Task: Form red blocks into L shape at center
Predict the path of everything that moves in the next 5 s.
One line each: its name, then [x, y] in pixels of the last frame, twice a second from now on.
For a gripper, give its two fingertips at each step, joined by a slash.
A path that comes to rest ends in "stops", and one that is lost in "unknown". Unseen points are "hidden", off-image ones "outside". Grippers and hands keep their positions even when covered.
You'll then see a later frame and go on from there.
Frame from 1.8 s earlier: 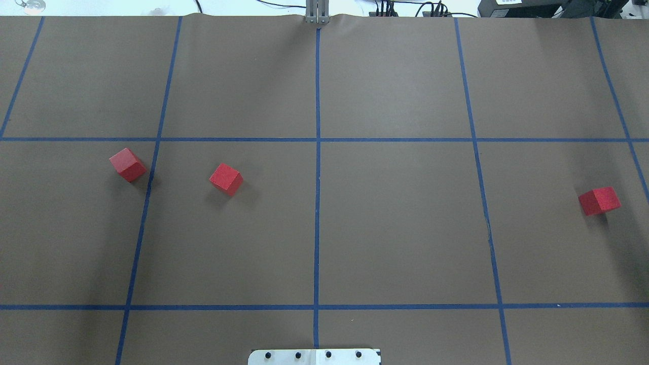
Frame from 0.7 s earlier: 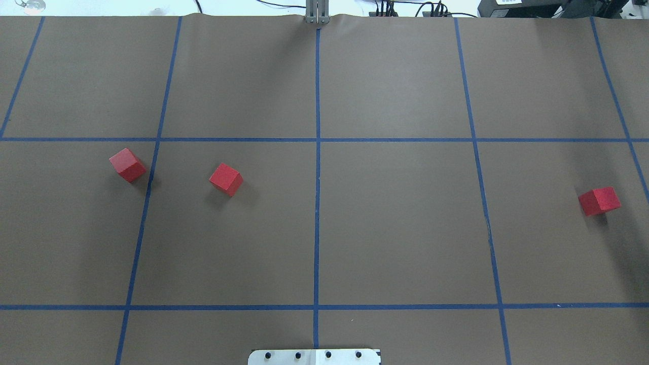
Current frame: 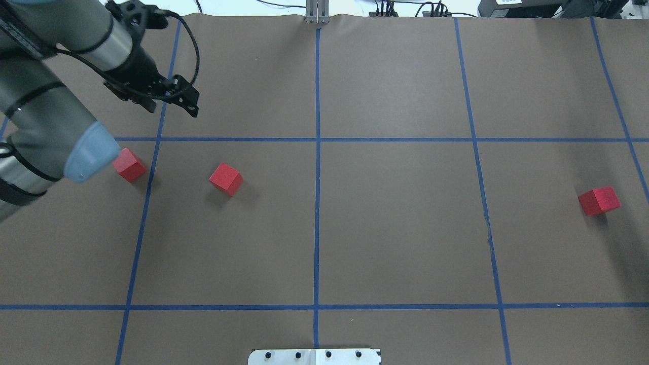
red cube block: [226, 178] [226, 178] [226, 178] [226, 178] [226, 178] [236, 176] [262, 164] [302, 143] [315, 146] [316, 153] [317, 160]
robot's left gripper: [151, 107]/[190, 111] [196, 144]/[231, 155] [201, 155]/[235, 166] [210, 170]/[243, 182] [212, 175]/[244, 187] [222, 179]/[244, 182] [254, 166]/[276, 163] [294, 142]/[316, 139] [304, 147]/[325, 146] [305, 154]/[326, 153] [308, 162]/[329, 161]

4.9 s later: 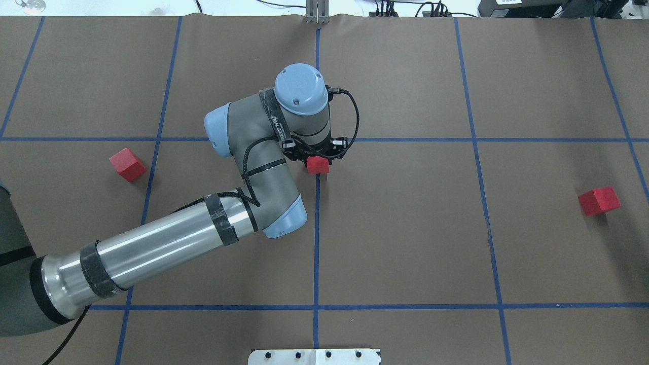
red cube block: [599, 201] [599, 201] [599, 201] [599, 201] [599, 201] [599, 201] [599, 201] [599, 201] [599, 201] [600, 201] [584, 186]
robot's left gripper: [308, 161]/[328, 160] [307, 161]/[328, 160] [303, 157]/[329, 157] [303, 140]/[336, 139] [271, 89]/[307, 83] [201, 73]/[241, 68] [170, 76]/[210, 74] stops
robot's right gripper: outside outside outside outside outside [616, 140]/outside [594, 174]/[630, 169] [587, 195]/[622, 188] [588, 203]/[622, 195] [592, 206]/[625, 199] [584, 196]/[603, 191]

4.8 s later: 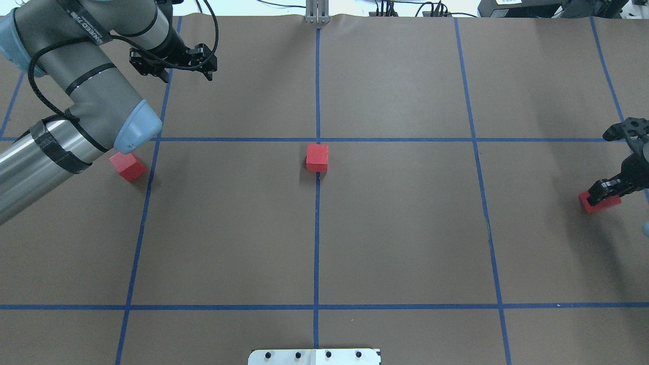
red cube block: [600, 200] [568, 173] [493, 142] [401, 157] [336, 185] [315, 184] [309, 177] [318, 178] stops
robot's left gripper: [170, 79]/[209, 78] [164, 77]/[204, 77] [105, 72]/[144, 78] [56, 74]/[95, 83] [51, 78]/[91, 87] stops
robot's right gripper: [590, 203]/[613, 197] [562, 178]/[580, 173] [479, 129]/[500, 124] [370, 163]/[394, 159] [319, 198]/[343, 194] [296, 189]/[319, 188] [299, 178]/[321, 178] [308, 179]/[330, 181] stops

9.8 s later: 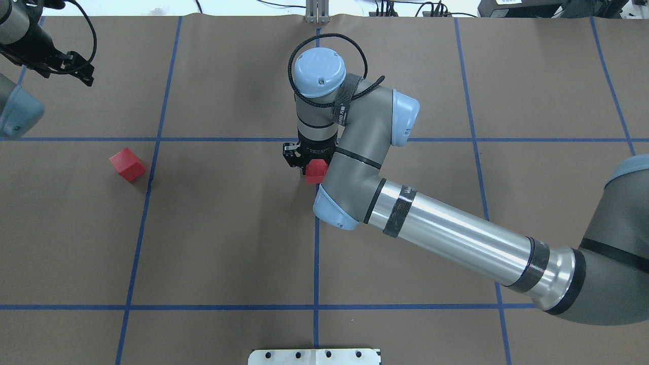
robot's left gripper: [50, 75]/[90, 83] [50, 75]/[90, 83] [50, 75]/[90, 83] [50, 75]/[90, 83] [49, 75]/[89, 83] [49, 75]/[89, 83] [49, 75]/[89, 83] [49, 74]/[89, 82] [49, 74]/[89, 82] [58, 78]/[99, 80] [90, 129]/[130, 123]
robot's right gripper: [306, 172]/[328, 171] [307, 172]/[329, 171] [308, 173]/[330, 172] [308, 173]/[330, 172] [309, 173]/[330, 172] [309, 172]/[330, 172] [307, 172]/[330, 171] [305, 169]/[329, 169] [298, 145]/[336, 146] [330, 120]/[372, 121] [380, 109]/[422, 108]

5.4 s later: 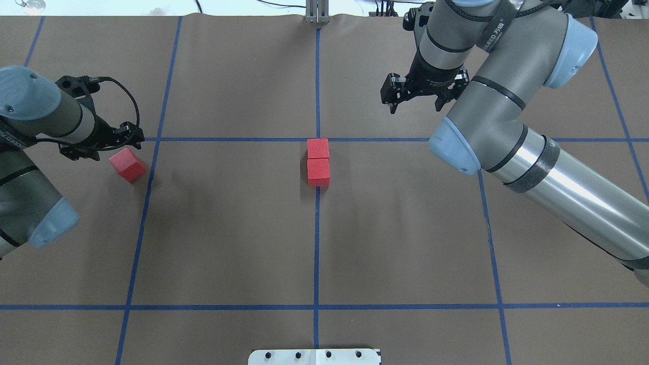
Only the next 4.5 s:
red cube block: [128, 164] [128, 164] [128, 164] [128, 164] [128, 164] [127, 164] [127, 164] [126, 164] [142, 135] [153, 114]
robot's left gripper: [100, 157]/[138, 147] [105, 160]/[143, 148] [107, 165]/[144, 153] [113, 166]/[149, 154] [113, 167]/[144, 156] [114, 167]/[141, 158] [114, 166]/[140, 158] [115, 164]/[137, 156] [116, 139]/[137, 131] [154, 113]/[174, 101]
robot's right gripper: [394, 111]/[435, 108] [395, 111]/[437, 108] [398, 113]/[439, 110] [398, 113]/[440, 111] [398, 114]/[439, 111] [397, 116]/[439, 113] [398, 117]/[439, 114] [399, 117]/[440, 114] [401, 119]/[442, 116] [410, 118]/[450, 115]

